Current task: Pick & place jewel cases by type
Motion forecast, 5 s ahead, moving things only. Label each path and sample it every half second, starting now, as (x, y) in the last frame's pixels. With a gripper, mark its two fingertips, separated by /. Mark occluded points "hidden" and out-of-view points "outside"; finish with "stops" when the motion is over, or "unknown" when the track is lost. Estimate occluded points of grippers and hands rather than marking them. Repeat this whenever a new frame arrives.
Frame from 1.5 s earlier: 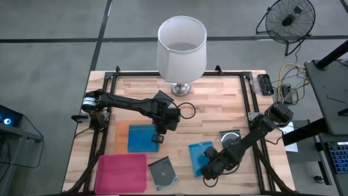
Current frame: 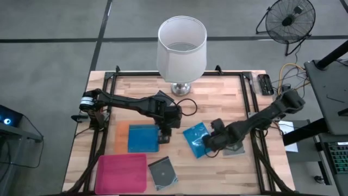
robot's left gripper: (171, 136)/(171, 136) (186, 137)/(186, 137) (186, 134)/(186, 134) (189, 132)/(189, 132) (191, 137)/(191, 137) (192, 140)/(192, 140) (186, 146)/(186, 146) (187, 147)/(187, 147) (187, 146)/(187, 146) (189, 146)/(189, 146) (189, 151)/(189, 151)
robot's right gripper: (213, 135)/(213, 135) (220, 134)/(220, 134) (221, 132)/(221, 132) (220, 134)/(220, 134) (219, 134)/(219, 134) (218, 134)/(218, 134) (218, 134)/(218, 134) (218, 135)/(218, 135) (215, 137)/(215, 137) stops

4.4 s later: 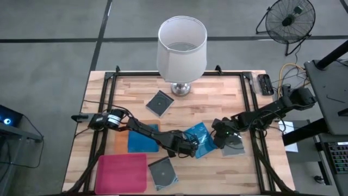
robot's left gripper: (189, 146)/(189, 146) (189, 149)/(189, 149) (191, 149)/(192, 149) (189, 149)/(196, 148) (186, 148)/(193, 145) (189, 146)/(195, 143) (190, 144)/(196, 141) (191, 143)/(197, 140) (195, 141)/(197, 140) (198, 141)/(198, 141) (193, 140)/(193, 140)
robot's right gripper: (214, 137)/(214, 137) (214, 138)/(214, 138) (214, 138)/(214, 138) (214, 139)/(214, 139) (215, 139)/(215, 139) (215, 141)/(215, 140) (211, 145)/(211, 145) (210, 144)/(210, 144) (210, 145)/(210, 145) (216, 145)/(216, 145) (225, 134)/(225, 134)

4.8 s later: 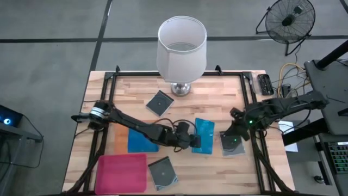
blue plastic disc case: (203, 136) (183, 138) (151, 136) (141, 136) (140, 138) (144, 140) stops
robot's left gripper: (199, 140)/(199, 140) (176, 140)/(176, 140) (144, 138)/(144, 138) (133, 131)/(133, 131) (134, 137)/(134, 138) (138, 137)/(138, 137) (139, 133)/(139, 136) (136, 127)/(136, 133) (137, 121)/(138, 126) (152, 121)/(152, 124) (170, 135)/(170, 135)
robot's right gripper: (224, 135)/(224, 135) (223, 134)/(223, 134) (219, 136)/(219, 136) (215, 138)/(215, 138) (213, 138)/(213, 138) stops

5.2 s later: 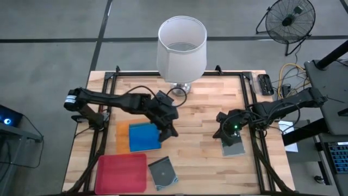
dark gray CD jewel case: (232, 143) (232, 143) (232, 143) (232, 143) (232, 143) (230, 144) (228, 145) (226, 145) (221, 144) (217, 142) (217, 142)
robot's left gripper: (177, 136)/(177, 136) (193, 131)/(193, 131) (194, 134)/(194, 134) (194, 135)/(194, 135) (186, 135)/(186, 135) (184, 132)/(184, 132) (180, 131)/(180, 131) stops
robot's right gripper: (213, 138)/(213, 138) (226, 135)/(226, 135) (238, 138)/(238, 138) (241, 138)/(241, 138) (233, 141)/(233, 141) (232, 141)/(232, 141) (234, 145)/(234, 145) (227, 147)/(227, 147) (209, 143)/(209, 143) (222, 140)/(222, 140) (225, 142)/(225, 142)

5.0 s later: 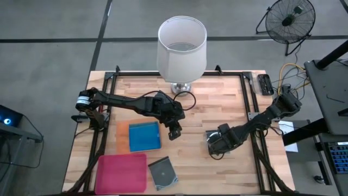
dark gray CD jewel case: (217, 142) (209, 145) stops
robot's left gripper: (181, 130)/(181, 130) (181, 130)/(181, 130) (180, 130)/(180, 130) (184, 138)/(184, 138) (192, 140)/(192, 140) (192, 142)/(192, 142) (193, 145)/(193, 145) (192, 143)/(192, 143) (192, 143)/(194, 143) stops
robot's right gripper: (225, 142)/(225, 142) (214, 146)/(214, 146) (210, 143)/(210, 143) (216, 138)/(216, 138) (217, 138)/(217, 138) (222, 140)/(222, 140) (223, 141)/(223, 140) (223, 141)/(223, 141) (223, 142)/(224, 141) stops

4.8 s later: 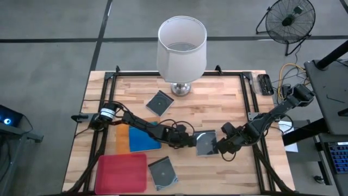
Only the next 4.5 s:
robot's right gripper: (221, 144)/(225, 141) (221, 146)/(225, 144) (219, 148)/(222, 146) (218, 148)/(222, 146) (218, 148)/(222, 146) (218, 148)/(221, 146) (217, 149)/(220, 147) (217, 148)/(220, 146) (219, 148)/(219, 148) (222, 145)/(222, 145)

